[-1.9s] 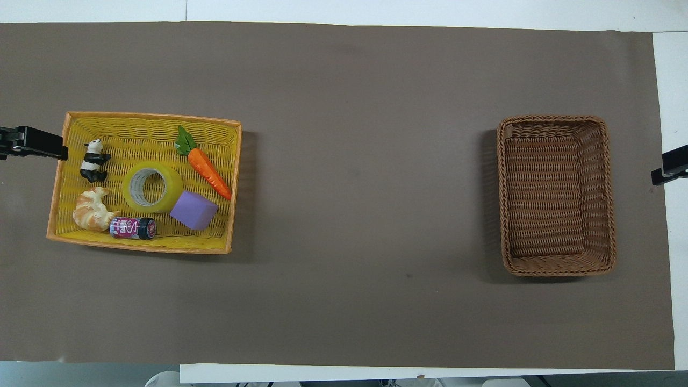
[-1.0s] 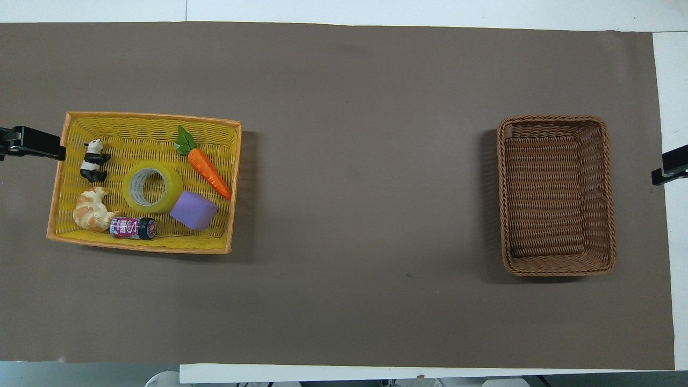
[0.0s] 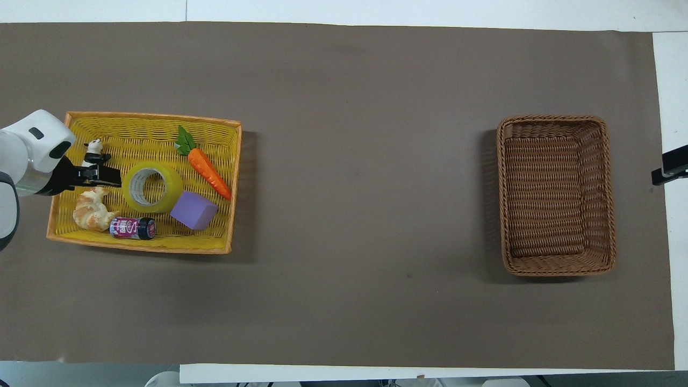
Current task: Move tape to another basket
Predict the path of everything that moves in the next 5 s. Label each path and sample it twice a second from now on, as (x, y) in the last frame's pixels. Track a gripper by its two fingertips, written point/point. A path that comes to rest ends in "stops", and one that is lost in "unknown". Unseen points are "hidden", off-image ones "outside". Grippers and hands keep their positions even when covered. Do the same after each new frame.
yellow tape roll: (153, 187) (153, 187) (153, 187) (153, 187) (153, 185) (149, 164) (208, 136) (308, 167) (334, 170) (335, 170) (338, 173)
robot's left gripper: (117, 181)/(74, 185) (130, 182)/(92, 188) (139, 181)/(108, 187) (142, 188)/(128, 191) (145, 192)/(135, 194) (130, 167)/(121, 170) (209, 151)/(200, 155) (304, 182)/(294, 186) (319, 180)/(309, 185) (321, 182)/(311, 186) (324, 184)/(313, 188)
robot's right gripper: outside/(657, 179) outside/(657, 179) outside/(657, 179) outside/(657, 179) outside/(657, 179) outside/(657, 179) outside/(665, 184) (655, 184)/(614, 177) (578, 170)/(558, 160) (468, 178)/(444, 171) (406, 177)/(379, 162)

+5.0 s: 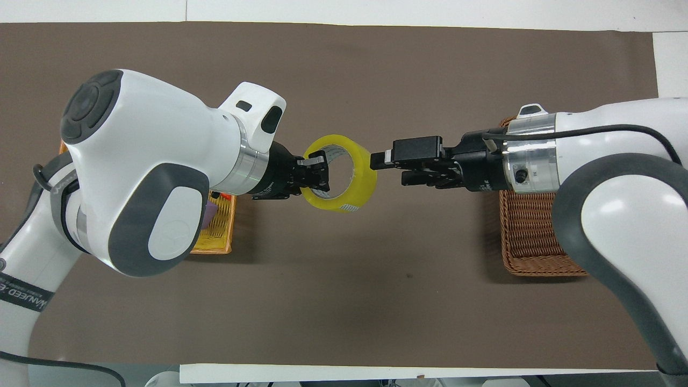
yellow tape roll: (339, 173) (340, 176) (342, 182) (342, 186) (342, 188) (345, 189) (389, 186) (486, 191) (546, 202) (555, 210) (553, 213)
robot's left gripper: (324, 184)/(314, 188) (325, 187)/(315, 191) (328, 191)/(318, 195) (327, 196)/(317, 199) (327, 198)/(316, 202) (322, 192)/(287, 207) (225, 167)/(178, 191) (82, 149)/(31, 174) (7, 158)/outside (15, 158)/outside (15, 158)/outside
robot's right gripper: (403, 177)/(375, 162) (392, 181)/(362, 166) (384, 185)/(354, 170) (376, 185)/(355, 174) (372, 186)/(354, 177) (374, 192)/(356, 185) (416, 191)/(399, 185) (515, 190)/(505, 186) (582, 205)/(575, 207) (572, 208)/(566, 211) (572, 211)/(565, 216)

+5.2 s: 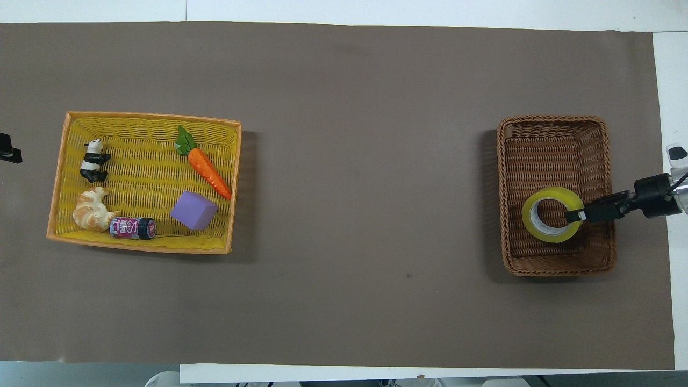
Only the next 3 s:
robot's left gripper: (16, 157)/outside (50, 154)/outside (48, 153)/outside (52, 153)/outside stops
robot's right gripper: (572, 211)/(566, 216) (584, 207)/(573, 215) (614, 181)/(594, 198) (643, 166)/(606, 185) outside/(650, 198) outside/(661, 187) outside/(651, 188)

